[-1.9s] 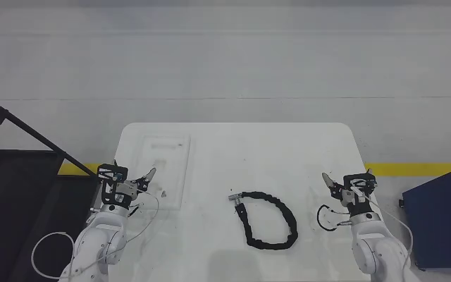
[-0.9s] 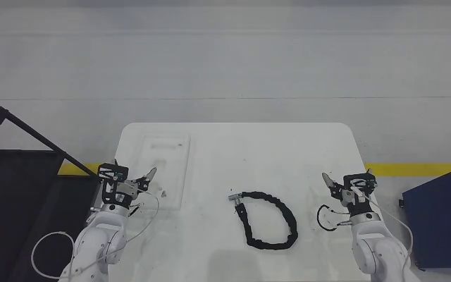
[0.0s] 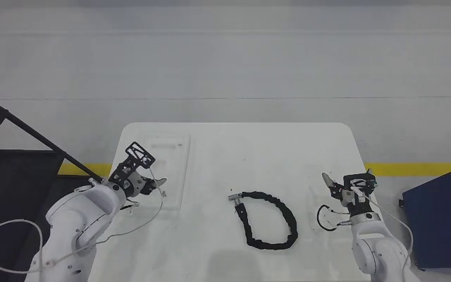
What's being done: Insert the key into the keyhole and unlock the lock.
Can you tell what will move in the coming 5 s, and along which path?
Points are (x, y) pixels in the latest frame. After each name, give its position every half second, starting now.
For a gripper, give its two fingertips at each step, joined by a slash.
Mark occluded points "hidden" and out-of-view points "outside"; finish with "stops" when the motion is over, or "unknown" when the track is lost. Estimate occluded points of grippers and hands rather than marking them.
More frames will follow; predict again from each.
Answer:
robot's left gripper: (133, 154)/(167, 183) (138, 168)/(170, 195) (138, 168)/(169, 195) (144, 194)/(175, 218) (146, 190)/(178, 208) (151, 190)/(179, 203) (158, 194)/(174, 201) (157, 193)/(173, 200) stops

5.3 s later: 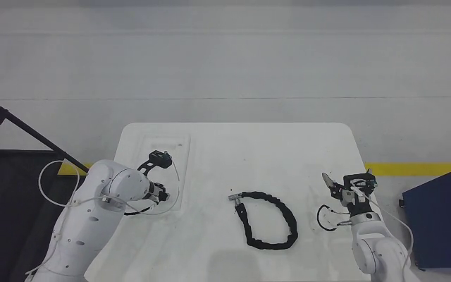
small metal key: hidden hidden (165, 195) (161, 190) (161, 190) (171, 197) (178, 195) (186, 192) stops
robot's left gripper: (160, 193)/(171, 199) (161, 194)/(170, 198) (164, 197)/(165, 197) (159, 192)/(159, 192) (155, 186)/(155, 186) (165, 195)/(165, 195) (182, 195)/(182, 195) stops
robot's right gripper: (320, 176)/(365, 171) (320, 176)/(365, 171) (320, 176)/(365, 171) (320, 176)/(365, 171) (320, 176)/(365, 171) (320, 176)/(365, 171) (320, 176)/(365, 171) (327, 151)/(375, 136) (275, 163)/(272, 145) (267, 168)/(257, 152) (260, 191)/(256, 156)

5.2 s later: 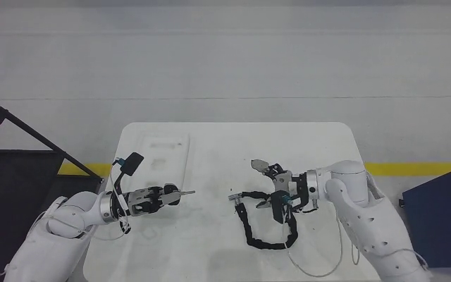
black sleeved chain lock: (266, 219) (266, 219) (266, 219) (266, 219) (266, 219) (266, 219) (266, 219) (265, 218) (262, 213) (259, 203) (258, 194)
robot's right gripper: (258, 209)/(251, 164) (260, 213)/(245, 171) (263, 214)/(246, 174) (256, 214)/(245, 173) (247, 206)/(242, 179) (245, 203)/(242, 185) (246, 202)/(244, 184) (246, 199)/(244, 189) (242, 190)/(242, 189) (242, 175)/(242, 174) (251, 181)/(251, 180)

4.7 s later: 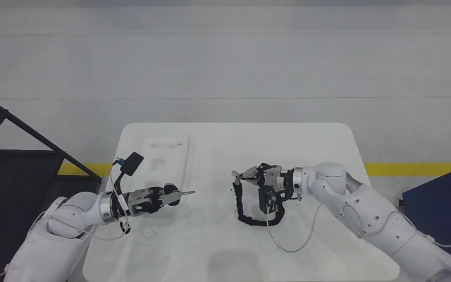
small metal key: (186, 192) (186, 192) (186, 192) (186, 192) (186, 192) (186, 192) (186, 192) (186, 192) (186, 192) (186, 192) (208, 186)
black sleeved chain lock: (257, 199) (258, 191) (259, 184) (259, 186) (257, 189) (261, 190) (265, 183) (269, 177) (271, 172) (268, 171) (267, 171)
robot's left gripper: (182, 195)/(182, 195) (182, 195)/(182, 195) (182, 195)/(182, 195) (182, 195)/(182, 195) (182, 195)/(182, 195) (182, 195)/(182, 195) (182, 195)/(182, 195) (182, 195)/(182, 195) (182, 195)/(182, 195) (182, 195)/(182, 195) (203, 189)/(203, 189)
robot's right gripper: (243, 177)/(243, 176) (258, 176)/(259, 176) (261, 177)/(261, 176) (261, 177)/(261, 176) (254, 188)/(254, 188) (256, 191)/(256, 191) (261, 177)/(261, 176) (277, 157)/(277, 157) (272, 154)/(272, 154) stops

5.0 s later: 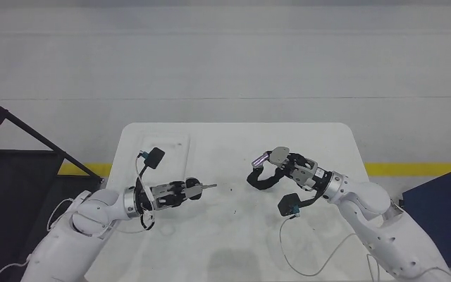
small metal key: (208, 186) (220, 183) (225, 181) stops
robot's left gripper: (203, 189)/(203, 189) (221, 184)/(221, 184) stops

